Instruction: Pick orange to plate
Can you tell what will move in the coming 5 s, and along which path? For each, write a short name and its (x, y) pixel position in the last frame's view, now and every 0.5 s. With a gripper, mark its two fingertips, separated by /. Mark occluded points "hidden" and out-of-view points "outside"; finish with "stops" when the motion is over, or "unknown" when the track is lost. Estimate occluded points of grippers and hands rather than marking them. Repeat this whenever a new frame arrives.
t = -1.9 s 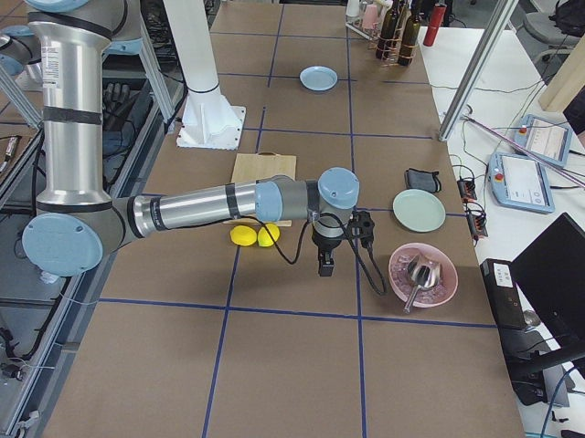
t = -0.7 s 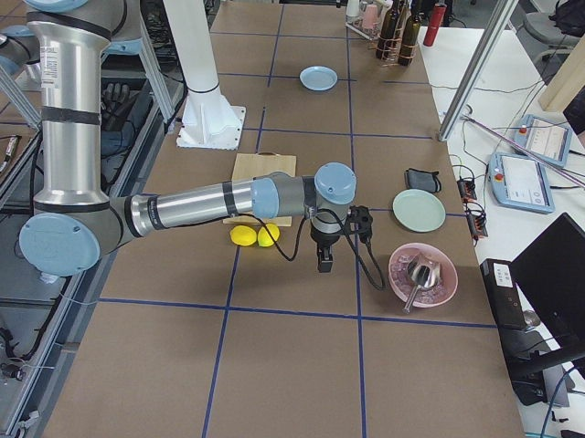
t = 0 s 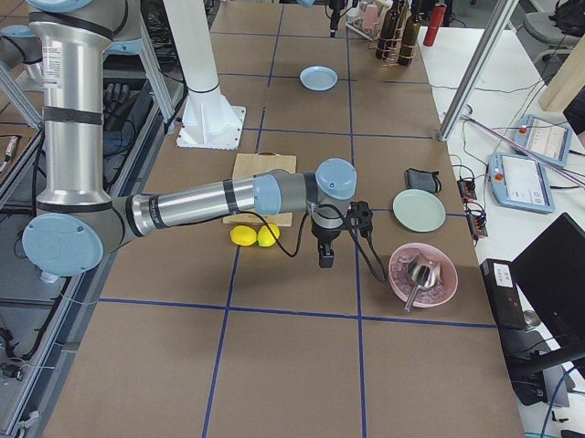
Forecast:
light blue plate: (318, 78) (318, 78) (318, 78) (318, 79) (319, 80) (324, 93) (330, 113) (328, 123) (326, 127) (325, 132) (324, 132)
robot's left gripper: (329, 43)/(327, 50) (321, 57)/(320, 65) (318, 64)/(317, 71) (318, 66)/(317, 72) (318, 70)/(318, 70) (326, 74)/(326, 74) (325, 102)/(325, 102) (321, 114)/(321, 115) (321, 118)/(321, 119) (323, 115)/(325, 118) (330, 108)/(332, 111)
robot's right gripper: (319, 233)/(323, 262) (319, 233)/(323, 262) (319, 234)/(323, 263) (319, 234)/(322, 263) (319, 234)/(322, 262) (320, 232)/(324, 260) (320, 231)/(324, 260) (319, 231)/(324, 260) (319, 231)/(324, 259) (324, 216)/(329, 242) (332, 182)/(334, 205)

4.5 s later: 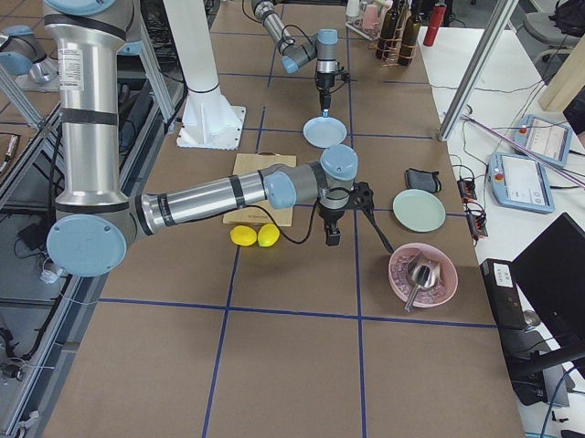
orange: hidden hidden (332, 205) (332, 205) (332, 199) (333, 187) (333, 174) (330, 156) (324, 132) stops
robot's left gripper: (324, 115)/(325, 118) (330, 108)/(332, 111) (330, 107)/(332, 110) (330, 107)/(332, 110) (329, 107)/(332, 110) (329, 107)/(332, 110) (329, 105)/(331, 108) (326, 98)/(328, 100) (324, 88)/(325, 89) stops
robot's right gripper: (325, 214)/(330, 240) (332, 182)/(334, 204) (339, 182)/(342, 202) (335, 191)/(338, 210) (333, 196)/(336, 214) (332, 199)/(334, 214) (333, 178)/(334, 193) (327, 134)/(325, 147) (323, 123)/(321, 135) stops

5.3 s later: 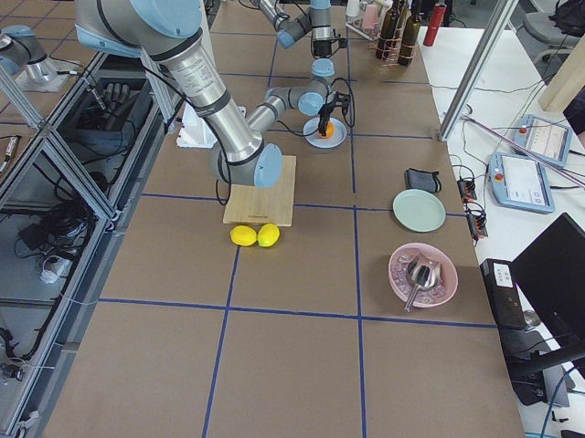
robot's left gripper: (323, 87)/(325, 88) (324, 86)/(325, 88) (325, 83)/(327, 84) (332, 62)/(331, 66) (347, 27)/(341, 33) outside/(345, 4) outside outside outside/(331, 2) outside/(326, 2) outside/(326, 2)
robot's right gripper: (327, 124)/(324, 136) (326, 121)/(323, 136) (329, 113)/(326, 130) (344, 130)/(341, 150) (355, 174)/(356, 197) (359, 209)/(363, 234) (349, 235)/(356, 263) (342, 240)/(349, 270) (340, 242)/(346, 271) (334, 248)/(339, 278) (333, 250)/(338, 279)

